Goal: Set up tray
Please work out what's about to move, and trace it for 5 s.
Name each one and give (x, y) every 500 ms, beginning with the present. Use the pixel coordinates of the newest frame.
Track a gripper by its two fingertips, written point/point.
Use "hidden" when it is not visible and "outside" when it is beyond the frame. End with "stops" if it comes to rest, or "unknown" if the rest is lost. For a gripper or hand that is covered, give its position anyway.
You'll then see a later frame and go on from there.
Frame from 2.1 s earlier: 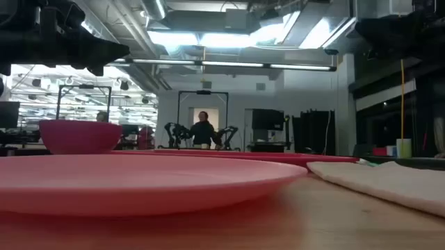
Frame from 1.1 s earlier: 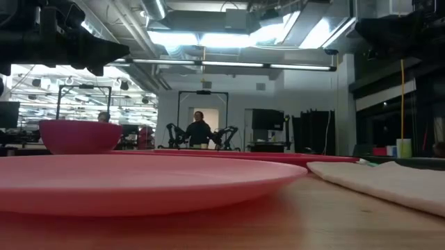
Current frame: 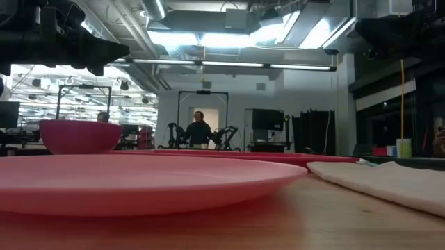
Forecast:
robot's left gripper: (129, 51)/(129, 51) (129, 51)/(129, 51) (129, 51)/(129, 51) (129, 51)/(129, 51) (129, 51)/(129, 51) (129, 49)/(129, 49) (129, 50)/(129, 50) (129, 56)/(128, 56) (129, 56)/(129, 56) (135, 45)/(135, 45) (140, 34)/(140, 34)

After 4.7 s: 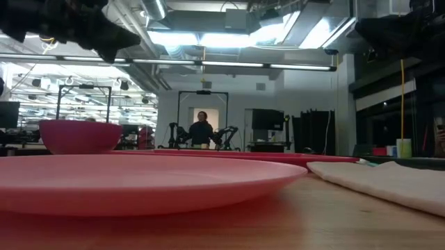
robot's left gripper: (140, 40)/(140, 39) (135, 33)/(135, 33) (110, 18)/(110, 18) (37, 11)/(37, 10) outside outside outside outside outside outside outside

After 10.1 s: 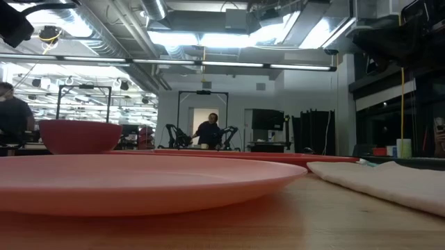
pink mug: hidden hidden (1, 119) (1, 119) (1, 119) (1, 119) (1, 107) (1, 95) (6, 89) (35, 89) (91, 86)
robot's left gripper: outside outside outside outside outside outside outside outside outside (35, 71)/(35, 71) (93, 74)/(93, 74)
robot's right gripper: (355, 38)/(350, 41) (355, 38)/(350, 41) (355, 38)/(350, 41) (355, 38)/(350, 41) (355, 38)/(350, 41) (355, 38)/(350, 41) (355, 38)/(350, 41) (355, 38)/(350, 41) (355, 38)/(350, 42) (349, 47)/(345, 51) (343, 61)/(343, 61)

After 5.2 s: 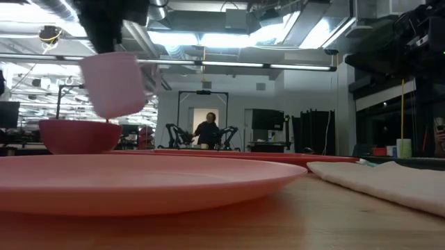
pink mug: (114, 85) (148, 87) (166, 100) (177, 112) (177, 118) (177, 124) (179, 128) (181, 130) (180, 134) (178, 137) (180, 140)
robot's left gripper: (114, 71)/(114, 71) (145, 78)/(145, 78) (165, 86)/(165, 86) (178, 100)/(178, 100) (175, 110)/(175, 110) (178, 111)/(178, 111) (183, 107)/(183, 107) (181, 117)/(181, 117) (178, 121)/(178, 121) (178, 127)/(178, 127) (184, 127)/(183, 127)
robot's right gripper: (343, 61)/(343, 61) (340, 68)/(339, 68) (338, 71)/(338, 71) (337, 77)/(337, 77) stops

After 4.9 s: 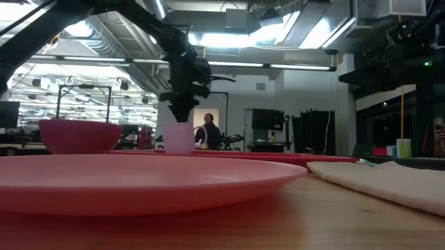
robot's left gripper: (183, 127)/(183, 127) (183, 127)/(181, 127) (184, 127)/(182, 127) (189, 113)/(186, 114) (195, 82)/(194, 82) (189, 80)/(189, 80) (162, 79)/(162, 79) (163, 79)/(163, 79) (159, 66)/(159, 66) (149, 70)/(149, 70) (150, 58)/(150, 57)

